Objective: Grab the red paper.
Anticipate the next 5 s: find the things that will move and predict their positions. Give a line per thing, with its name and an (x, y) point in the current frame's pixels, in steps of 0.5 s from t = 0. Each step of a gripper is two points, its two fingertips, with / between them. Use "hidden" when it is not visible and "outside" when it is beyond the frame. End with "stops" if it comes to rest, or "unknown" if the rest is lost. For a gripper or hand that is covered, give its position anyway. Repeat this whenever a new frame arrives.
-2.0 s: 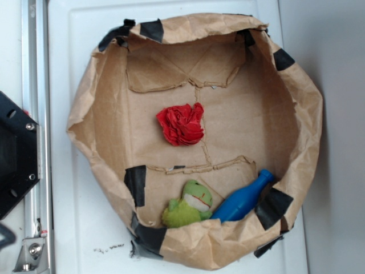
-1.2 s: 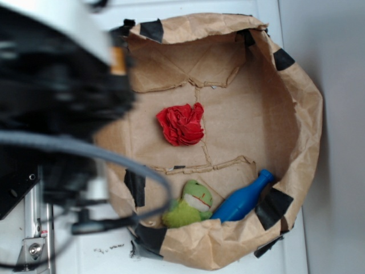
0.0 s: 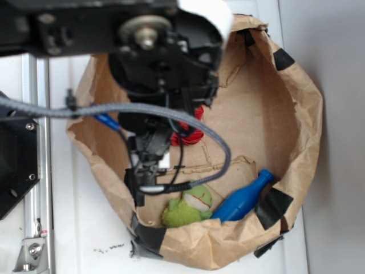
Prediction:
crumpled red paper: (181, 124) (181, 124) (181, 124) (181, 124) hidden hidden (173, 124) (173, 125) (172, 127) (175, 127) (175, 127)
robot's right gripper: (155, 109)/(150, 178) (184, 107)/(173, 173) (185, 107)/(173, 173) (201, 120)/(190, 177) (202, 143)/(190, 198) (189, 109)/(183, 164) (183, 79)/(179, 133) (192, 79)/(190, 130) (185, 99)/(179, 153) (179, 112)/(168, 166) (182, 108)/(174, 162)

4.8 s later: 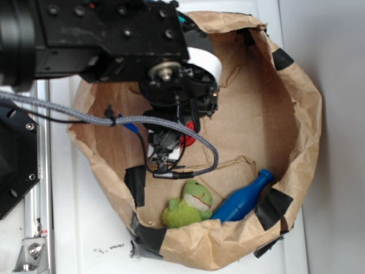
crumpled red paper: (175, 127) (175, 127) (179, 127) (189, 130) (194, 130) (196, 129) (196, 129) (191, 123) (181, 116) (174, 113) hidden
robot's right gripper: (181, 110)/(171, 164) (184, 106)/(176, 160) (194, 112)/(186, 163) (201, 117)/(192, 165) (202, 116)/(194, 163) (203, 121)/(197, 159) (203, 121)/(198, 158) (202, 120)/(198, 158) (175, 126)/(174, 148) (153, 128)/(153, 148) (170, 124)/(166, 162)

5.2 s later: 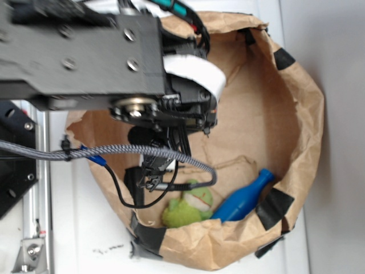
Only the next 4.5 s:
crumpled red paper: hidden hidden (172, 114) (167, 116) (162, 117) (159, 119) (156, 120) (155, 122) (151, 126) (141, 139)
robot's right gripper: (174, 122)/(165, 172) (188, 116)/(172, 168) (198, 119)/(178, 169) (201, 115)/(182, 163) (191, 116)/(173, 162) (185, 122)/(172, 157) (183, 128)/(175, 151) (184, 129)/(177, 151) (181, 129)/(178, 157) (175, 143)/(173, 176)

